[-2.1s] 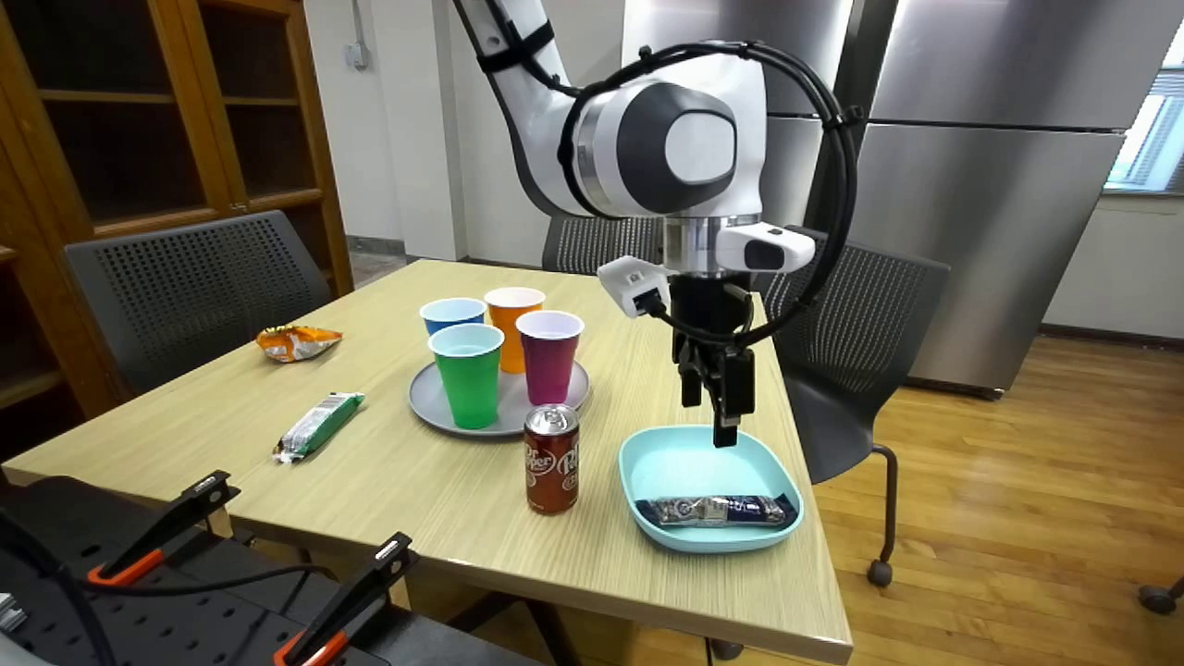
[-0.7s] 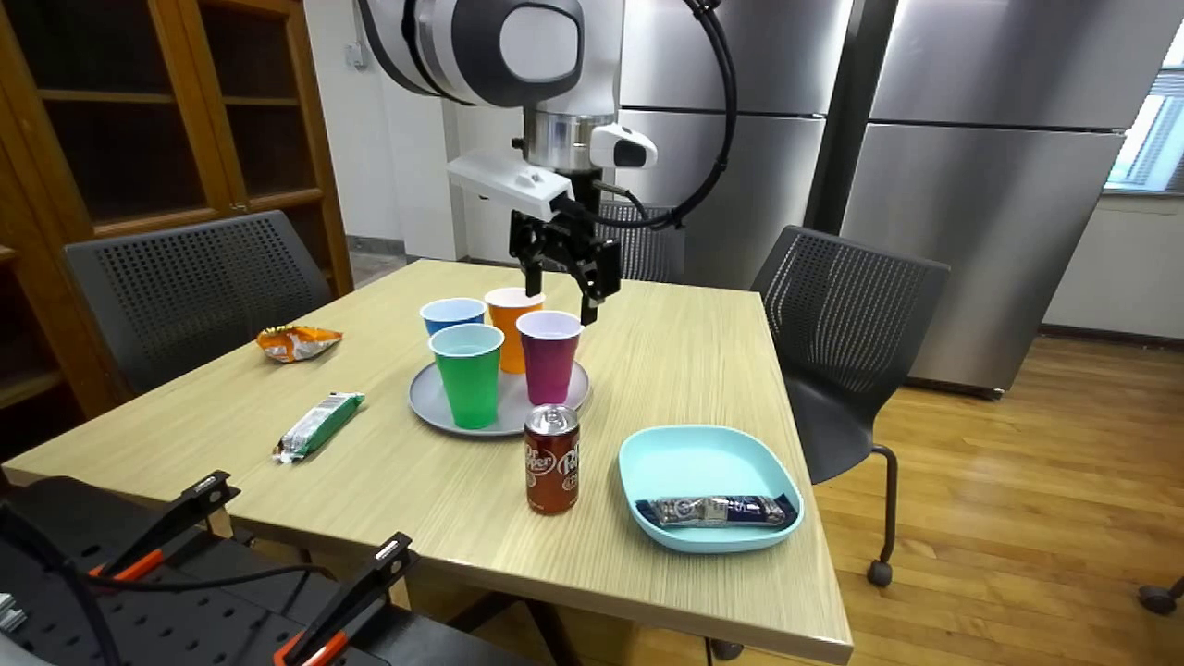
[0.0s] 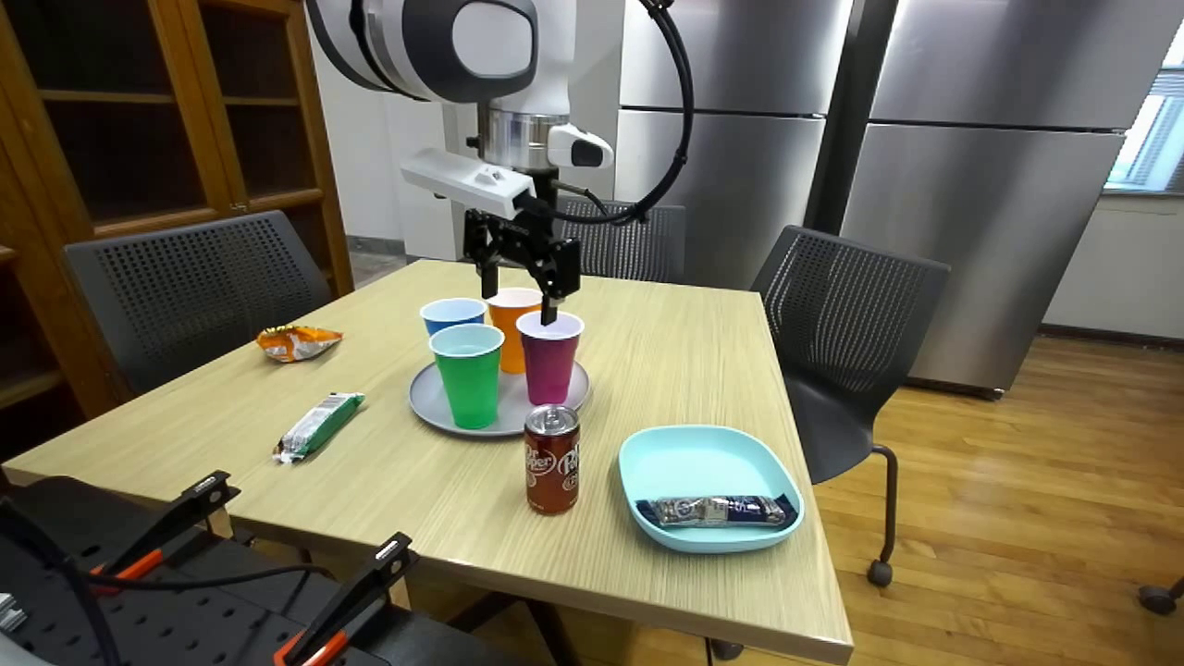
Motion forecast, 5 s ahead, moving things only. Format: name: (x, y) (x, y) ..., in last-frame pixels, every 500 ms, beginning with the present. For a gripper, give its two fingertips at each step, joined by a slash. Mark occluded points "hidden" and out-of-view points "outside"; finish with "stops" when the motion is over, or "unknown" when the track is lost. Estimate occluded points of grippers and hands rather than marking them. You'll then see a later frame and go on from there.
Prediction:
gripper: (548, 322)/(491, 300) (548, 322)/(491, 300) (548, 322)/(491, 300) (515, 286)/(455, 268) (433, 287)/(367, 271) (375, 321)/(303, 308) (360, 364)/(287, 355) (366, 396)/(292, 393) (366, 412)/(294, 410) (361, 413)/(291, 410) (355, 418)/(290, 415)

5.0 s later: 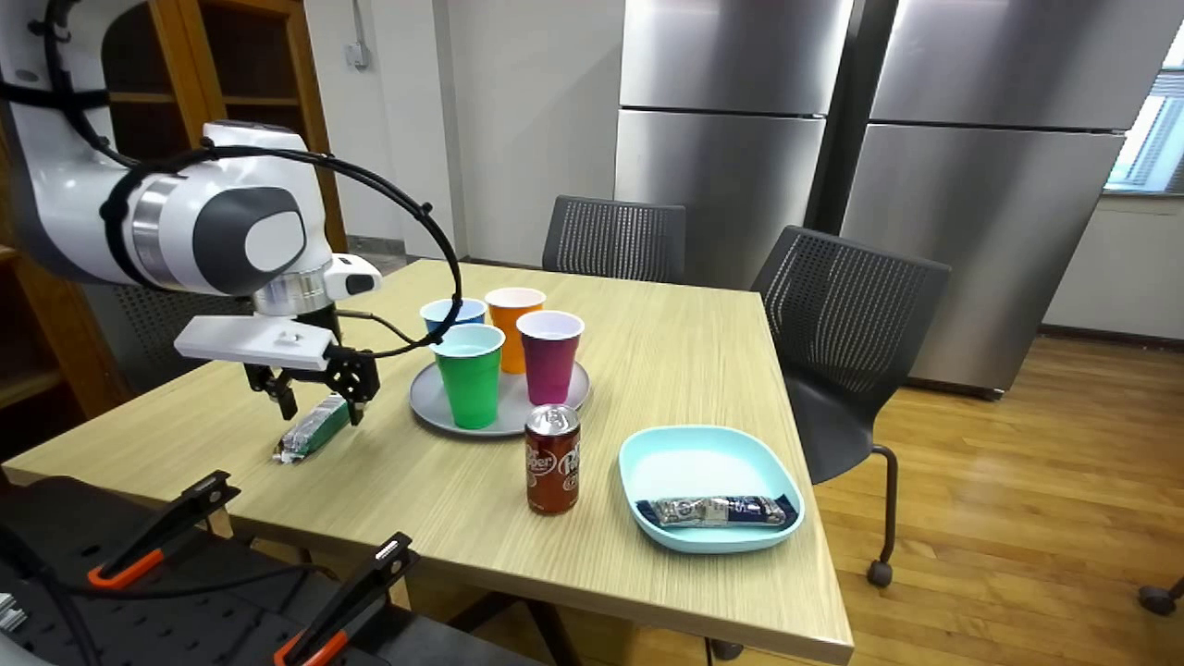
green and white snack bar: (318, 426) (322, 426) (316, 395) (309, 347) (338, 283) (393, 215) (455, 189) (514, 218) (593, 247) (648, 287) (673, 340)
gripper: (355, 418)/(290, 415) (338, 424)/(312, 423) (333, 406)/(307, 405) (325, 347)/(299, 345) (351, 287)/(326, 283) (412, 213)/(388, 207) (471, 195)/(449, 187) (525, 227)/(507, 216) (606, 259)/(590, 246) (657, 299)/(644, 286) (681, 353)/(670, 339)

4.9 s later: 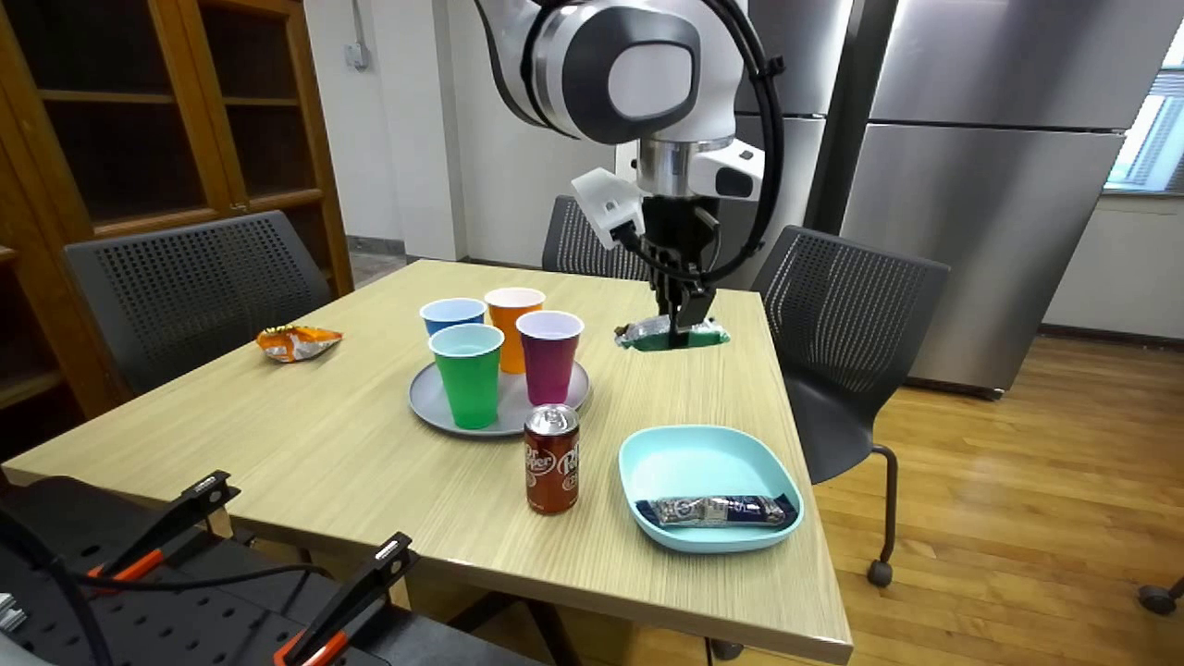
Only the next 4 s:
green and white snack bar: (672, 335) (683, 374) (695, 413) (705, 448) (707, 464) stops
gripper: (679, 347)/(668, 333) (697, 385)/(687, 370) (705, 434)/(695, 418) (709, 461)/(700, 444) (722, 440)/(700, 402) (722, 364)/(683, 328) (619, 299)/(569, 273) (499, 273)/(438, 255) (437, 284)/(368, 270)

